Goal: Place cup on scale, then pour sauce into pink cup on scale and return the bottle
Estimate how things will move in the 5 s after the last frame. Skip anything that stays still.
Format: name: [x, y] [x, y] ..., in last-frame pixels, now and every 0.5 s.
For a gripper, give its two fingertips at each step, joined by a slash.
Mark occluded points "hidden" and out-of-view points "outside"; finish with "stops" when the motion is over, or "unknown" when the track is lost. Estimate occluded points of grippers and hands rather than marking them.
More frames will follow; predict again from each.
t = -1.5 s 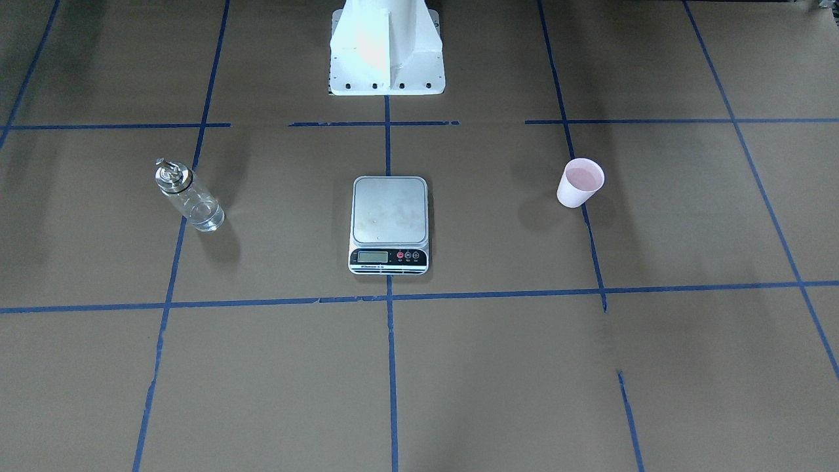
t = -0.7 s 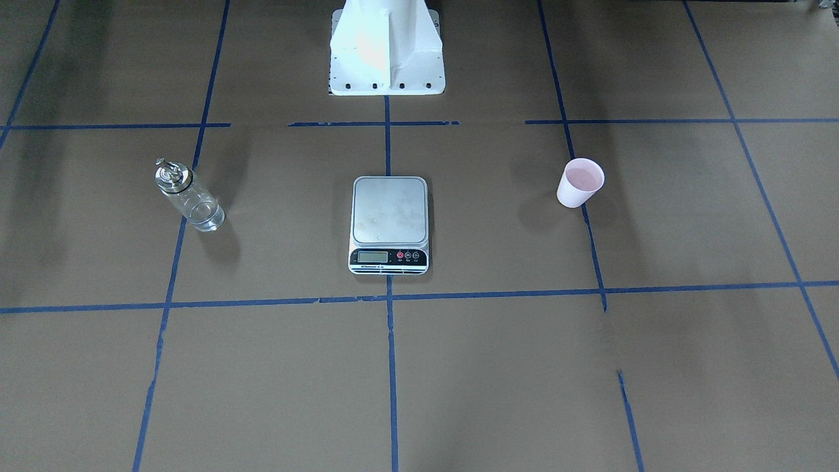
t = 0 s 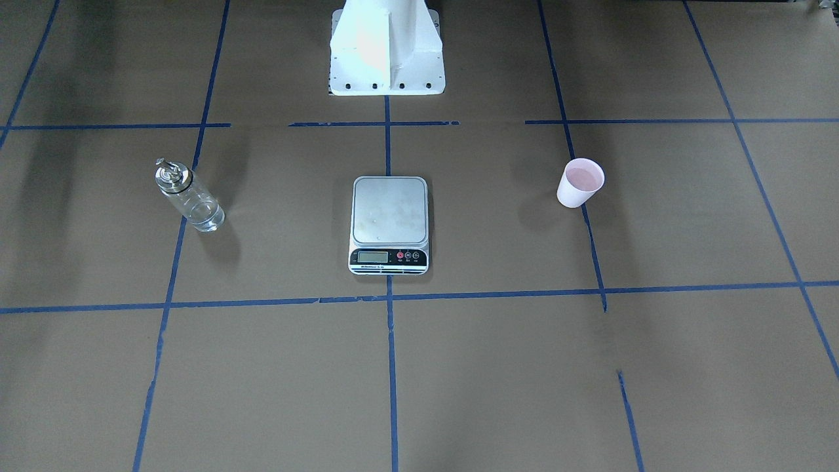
pink cup: [579, 182] [579, 182] [579, 182] [579, 182] [579, 182] [578, 182] [577, 180] [569, 181] [553, 186] [494, 192] [448, 195]
robot's left gripper: outside outside [789, 200]/[737, 172] [658, 186]/[620, 175] [636, 187]/[611, 185] [624, 185]/[600, 183] [609, 179]/[589, 177] [598, 177]/[597, 177] [576, 183]/[575, 183] [504, 188]/[502, 188] [444, 201]/[443, 201]

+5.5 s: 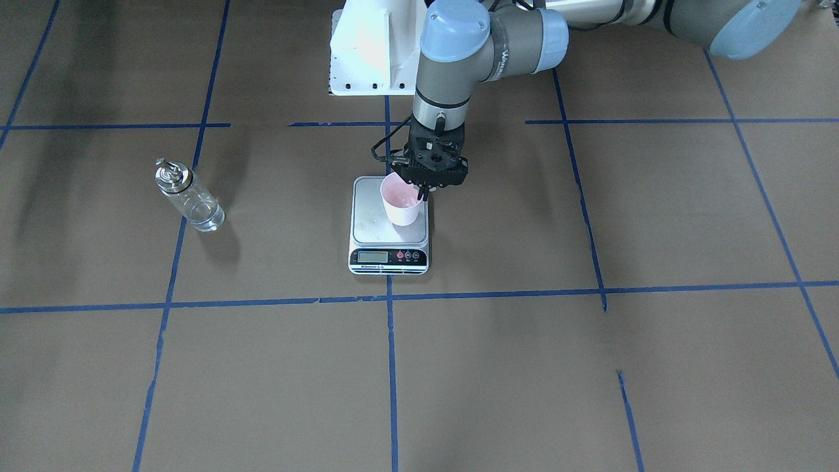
robot's left gripper: [423, 199]/[422, 199] [417, 194]/[416, 194] [433, 191]/[403, 186] [525, 179]/[474, 164] [792, 204]/[723, 191] outside outside outside outside outside outside
robot's right gripper: outside outside outside outside [32, 214]/outside [167, 170]/[116, 190] [242, 118]/[188, 129] [248, 110]/[198, 117] [259, 126]/[212, 134] [245, 166]/[202, 172] [234, 180]/[191, 186]

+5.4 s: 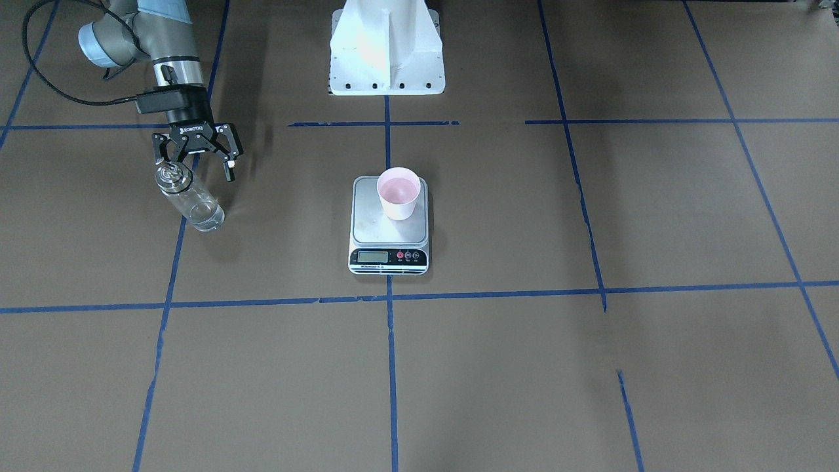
clear glass bottle with metal spout: [191, 197] [191, 197] [191, 197] [190, 199] [192, 196] [206, 196] [228, 199] [247, 201] [264, 202] [280, 203] [291, 199]
robot's right gripper: [231, 184]/[186, 190] [221, 192]/[173, 197] [224, 208]/[175, 212] [219, 215]/[171, 219] [216, 219]/[181, 222] [228, 213]/[190, 218] [255, 221]/[216, 226] [286, 219]/[248, 226] [292, 221]/[254, 226] [296, 226]/[266, 221] [299, 223]/[283, 214]

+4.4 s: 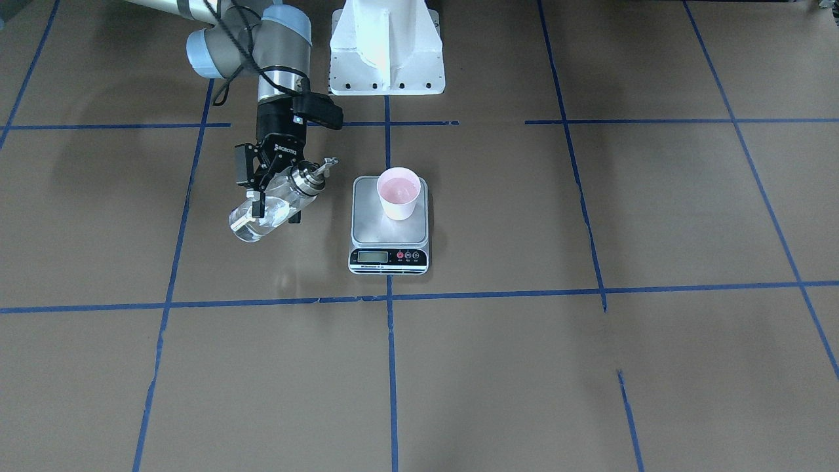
clear glass bottle with metal spout: [278, 203] [289, 199] [300, 195] [312, 192] [312, 191] [312, 191] [312, 191] [312, 191] [312, 191] [314, 192] [304, 192]
robot's right gripper: [292, 226]/[260, 223] [300, 223]/[281, 214] [303, 221]/[297, 211] [308, 217]/[308, 206] [307, 216]/[309, 204] [307, 216]/[309, 204] [307, 216]/[309, 204] [307, 216]/[309, 204] [307, 217]/[309, 204] [313, 216]/[305, 203] [332, 214]/[301, 209]

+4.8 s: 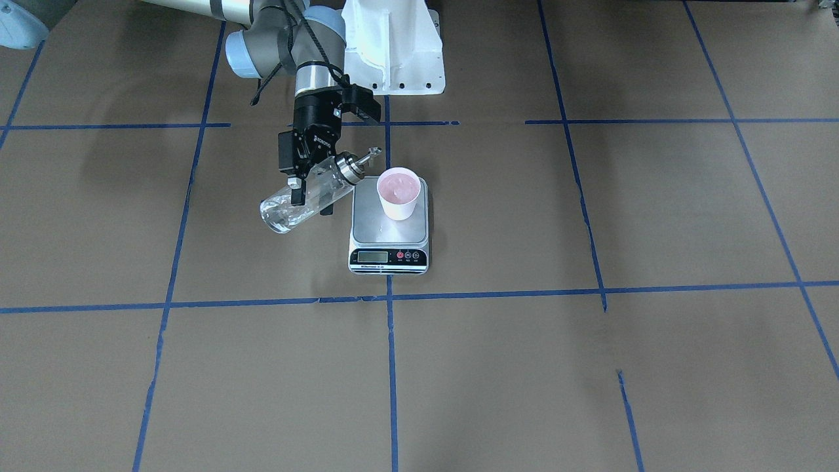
clear glass bottle with metal spout: [315, 193] [285, 191] [256, 190] [210, 191] [176, 194] [180, 199] [185, 203] stops
robot's right gripper: [324, 217]/[300, 209] [338, 211]/[301, 211] [295, 208]/[256, 213] [237, 216]/[198, 219] [195, 217]/[159, 221] [201, 225]/[166, 229] [207, 226]/[172, 230] [214, 220]/[164, 225] [213, 218]/[163, 223] [222, 204]/[173, 210] [212, 179]/[165, 188]

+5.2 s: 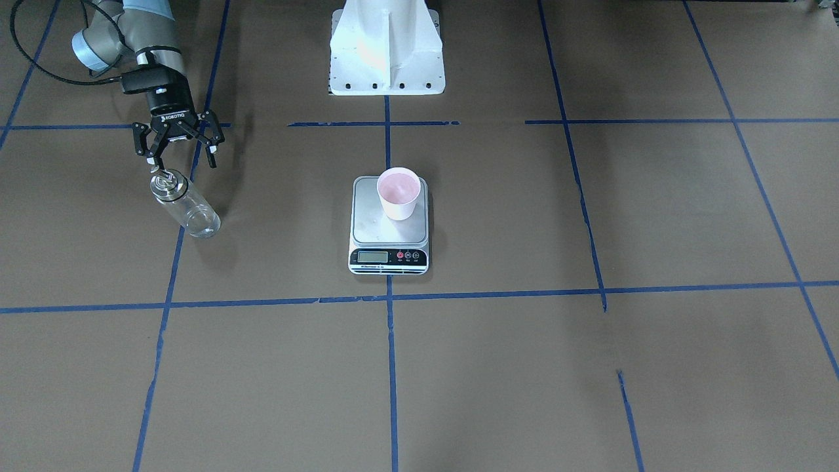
robot's right gripper: [212, 170]/[165, 179] [178, 168]/[130, 180] [109, 208]/[53, 220] [26, 237]/outside outside outside outside outside outside outside outside

